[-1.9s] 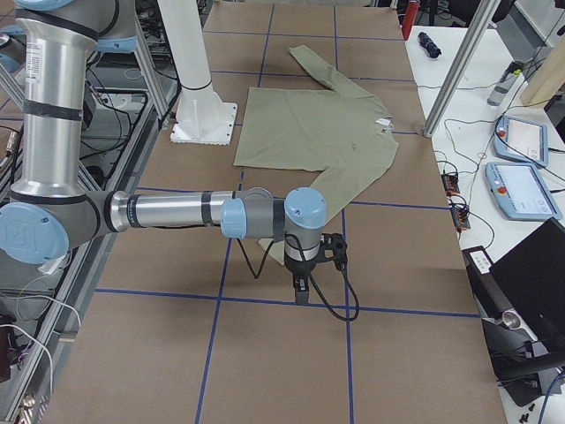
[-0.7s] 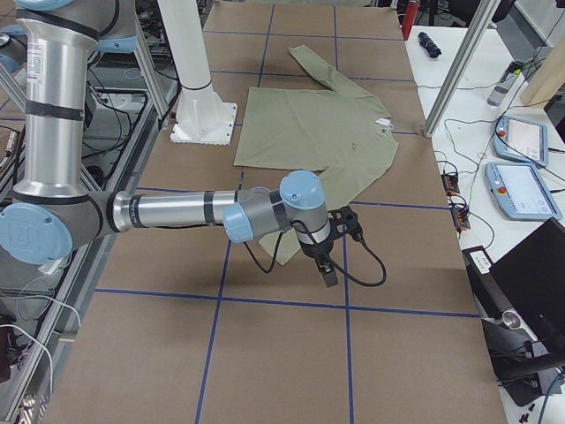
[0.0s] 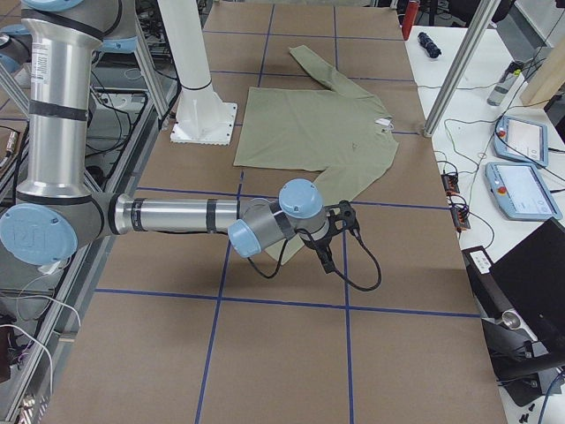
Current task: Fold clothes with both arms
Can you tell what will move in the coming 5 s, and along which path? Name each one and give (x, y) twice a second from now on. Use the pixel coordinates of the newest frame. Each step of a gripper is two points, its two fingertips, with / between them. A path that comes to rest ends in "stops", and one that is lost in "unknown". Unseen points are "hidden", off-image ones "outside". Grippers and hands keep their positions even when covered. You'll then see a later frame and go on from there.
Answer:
robot's right gripper: (320, 239)/(331, 267) (303, 232)/(305, 258) (287, 241)/(287, 260) (284, 244)/(284, 261) (283, 248)/(284, 263) (284, 251)/(284, 266) (284, 256)/(285, 262) (288, 244)/(288, 244) (299, 200)/(299, 201) (327, 144)/(327, 144) (351, 92)/(351, 92)

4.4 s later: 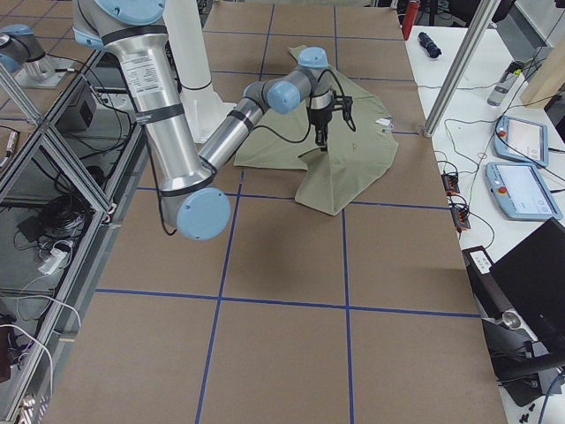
robot's left gripper: outside outside outside outside outside outside outside outside (313, 11)/(305, 18) (307, 28)/(297, 35) (299, 43)/(289, 50)
robot's right gripper: (324, 150)/(324, 150) (349, 97)/(349, 97) (351, 78)/(351, 79) (336, 75)/(336, 75) (338, 77)/(338, 77) (341, 73)/(341, 78) (349, 62)/(347, 74) (358, 72)/(358, 85) (365, 108)/(370, 124) (356, 149)/(364, 168) (352, 157)/(361, 177)

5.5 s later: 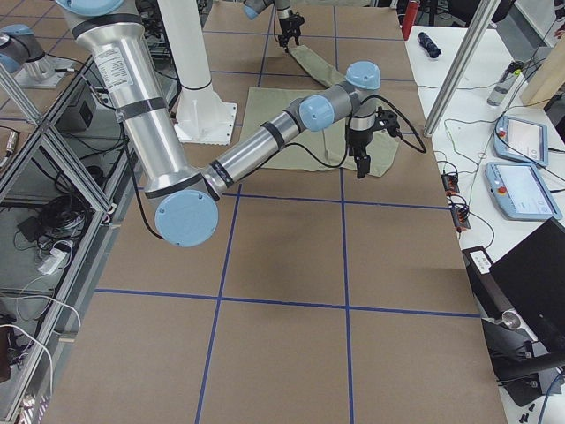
robot's left gripper: (296, 47)/(286, 54) (294, 50)/(289, 54) (293, 50)/(293, 50) (310, 43)/(310, 43) (341, 49)/(341, 49) (363, 71)/(363, 71) (350, 107)/(350, 108) (330, 132)/(330, 132) (323, 140)/(323, 140) (325, 134)/(318, 139) (338, 103)/(329, 110)
robot's right gripper: (352, 157)/(360, 177) (352, 157)/(360, 177) (351, 158)/(359, 178) (345, 171)/(353, 191) (343, 177)/(351, 198) (343, 178)/(351, 199) (344, 178)/(351, 199) (344, 178)/(351, 199) (344, 178)/(351, 199) (346, 172)/(354, 193) (349, 151)/(359, 169)

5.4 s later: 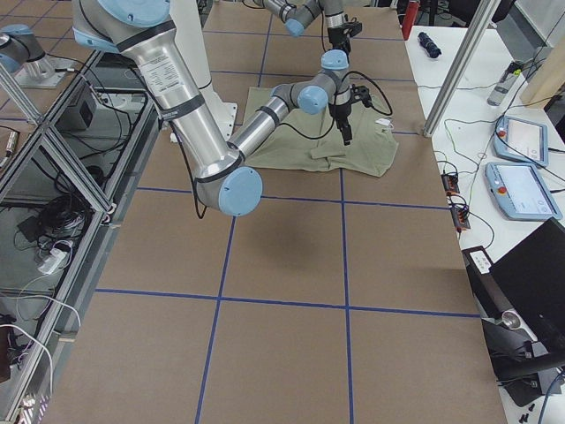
robot's left gripper: (346, 66)/(337, 73) (346, 57)/(336, 63) (345, 57)/(334, 63) (344, 57)/(334, 63) (344, 57)/(334, 63) (344, 57)/(334, 63) (344, 58)/(335, 64) (344, 58)/(335, 63) (343, 57)/(335, 63) (324, 58)/(318, 63) (295, 65)/(293, 68)
robot's right gripper: (340, 129)/(347, 144) (333, 126)/(337, 136) (328, 136)/(331, 143) (327, 140)/(330, 145) (328, 143)/(329, 144) (333, 146)/(333, 146) (338, 158)/(338, 159) (339, 163)/(339, 164) (334, 152)/(339, 158) (312, 133)/(313, 149) (282, 133)/(279, 152)

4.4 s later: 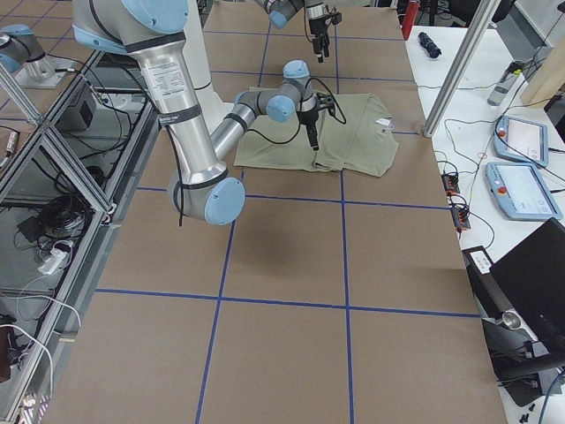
robot's left gripper: (327, 58)/(321, 64) (298, 63)/(295, 66) (268, 79)/(269, 82) (254, 85)/(255, 88) (251, 87)/(251, 90) stops
robot's right gripper: (315, 135)/(317, 150) (286, 132)/(283, 151) (258, 141)/(252, 157) (254, 142)/(247, 158) (254, 142)/(247, 158) (253, 142)/(246, 158) (253, 141)/(246, 158) (251, 143)/(243, 158) (245, 148)/(237, 161) (244, 155)/(236, 167) (243, 158)/(237, 168)

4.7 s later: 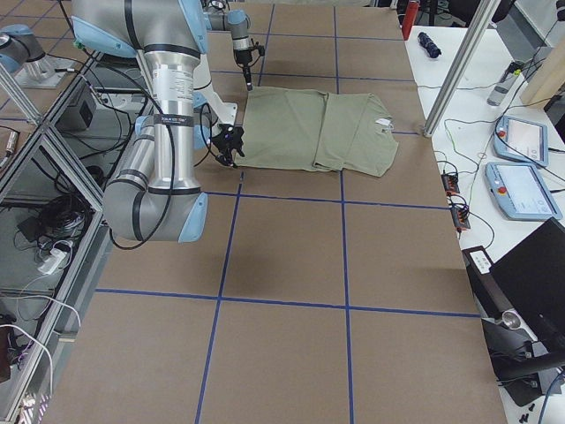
robot's left gripper: (250, 91)/(250, 92) (250, 91)/(250, 92) (250, 91)/(250, 92) (249, 88)/(249, 88) (239, 55)/(239, 55) (245, 44)/(245, 44) (286, 64)/(286, 64) (319, 55)/(319, 55) (340, 73)/(340, 73) (343, 84)/(343, 84) (341, 87)/(341, 87)
robot's right gripper: (243, 157)/(236, 167) (243, 157)/(237, 167) (241, 160)/(241, 161) (241, 156)/(241, 156) (230, 128)/(230, 128) (239, 109)/(239, 109) (284, 117)/(284, 117) (315, 122)/(315, 122) (344, 137)/(344, 137) (356, 151)/(356, 151) (358, 157)/(358, 157)

